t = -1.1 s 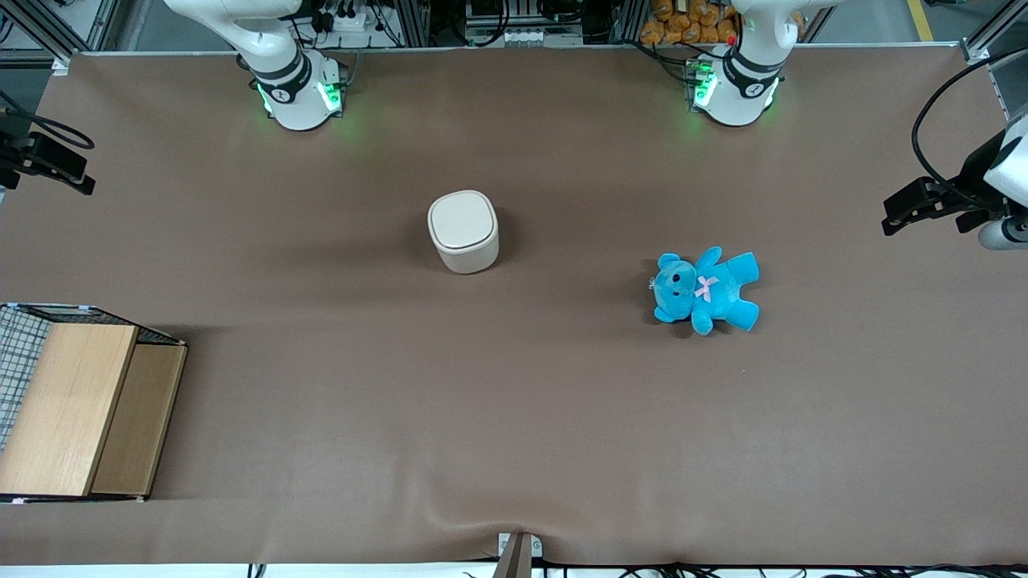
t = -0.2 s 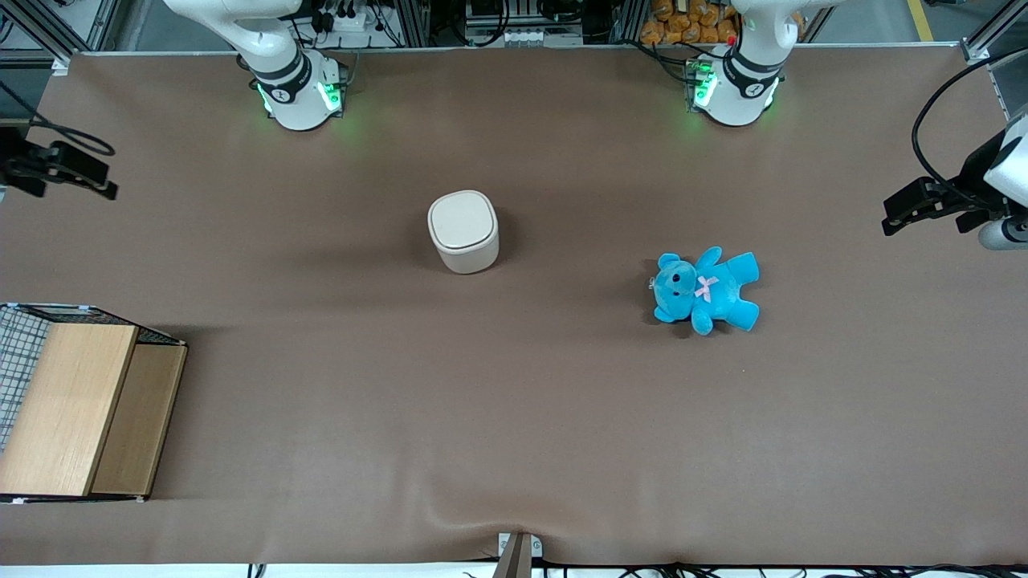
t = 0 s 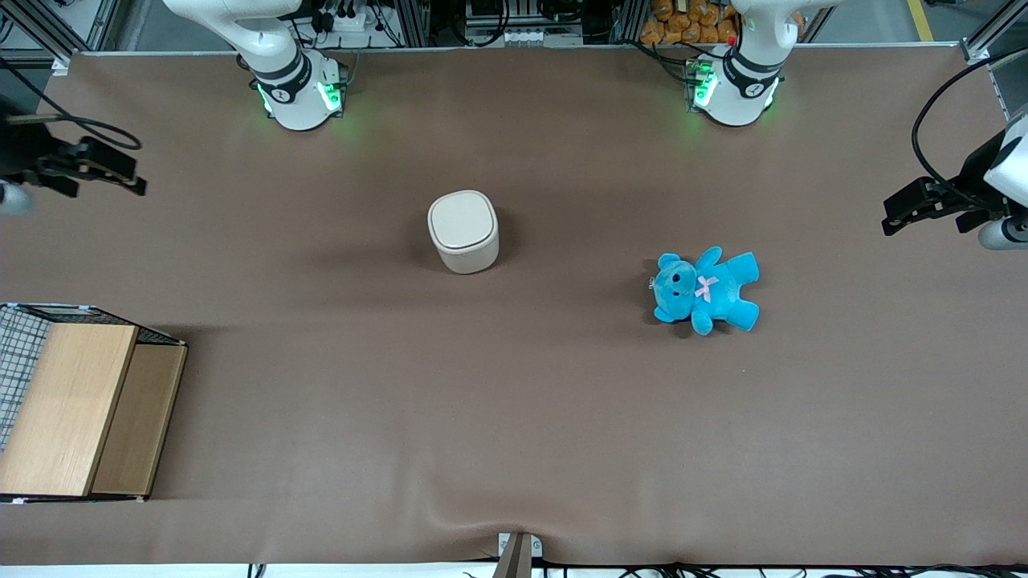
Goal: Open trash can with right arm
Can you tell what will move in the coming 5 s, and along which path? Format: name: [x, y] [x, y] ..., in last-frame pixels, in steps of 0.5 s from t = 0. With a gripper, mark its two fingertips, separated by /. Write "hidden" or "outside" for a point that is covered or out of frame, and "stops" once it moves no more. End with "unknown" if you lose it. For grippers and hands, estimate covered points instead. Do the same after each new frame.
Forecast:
gripper: [80, 192]/[142, 190] [186, 181]/[244, 183] [292, 179]/[310, 181] [391, 183]/[391, 183] [426, 197]/[426, 197] [432, 221]/[433, 221] [437, 225]/[438, 225] [437, 226]/[437, 226] [441, 227]/[441, 227] [442, 229]/[442, 229] [447, 216]/[447, 216]

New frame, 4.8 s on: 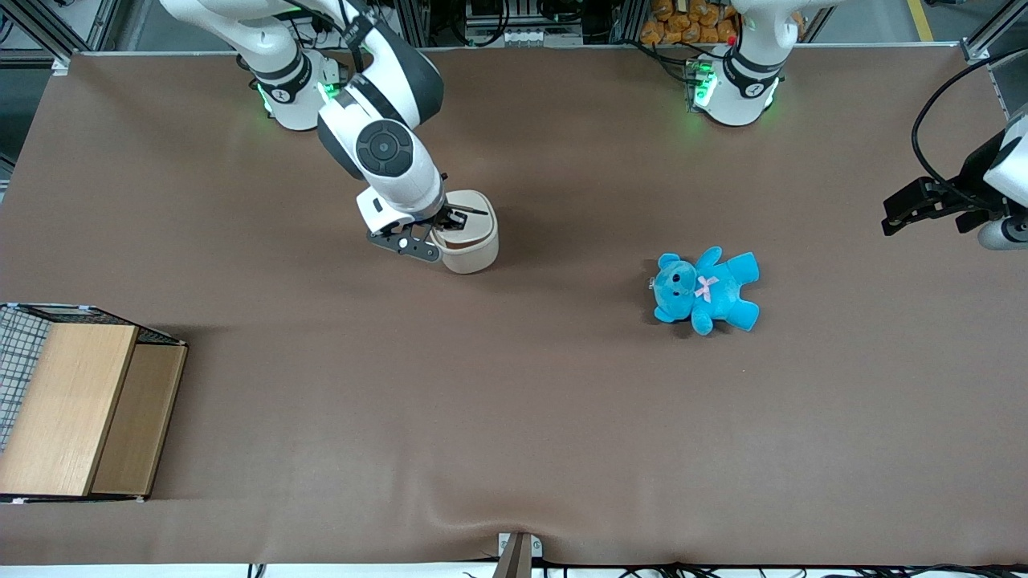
gripper: [441, 225]/[441, 225] [447, 193]/[467, 200] [360, 193]/[410, 215] [236, 217]/[288, 235] [108, 198]/[169, 206] [40, 156]/[110, 165] [18, 173]/[88, 178] [6, 182]/[76, 185] [11, 187]/[80, 190] stops

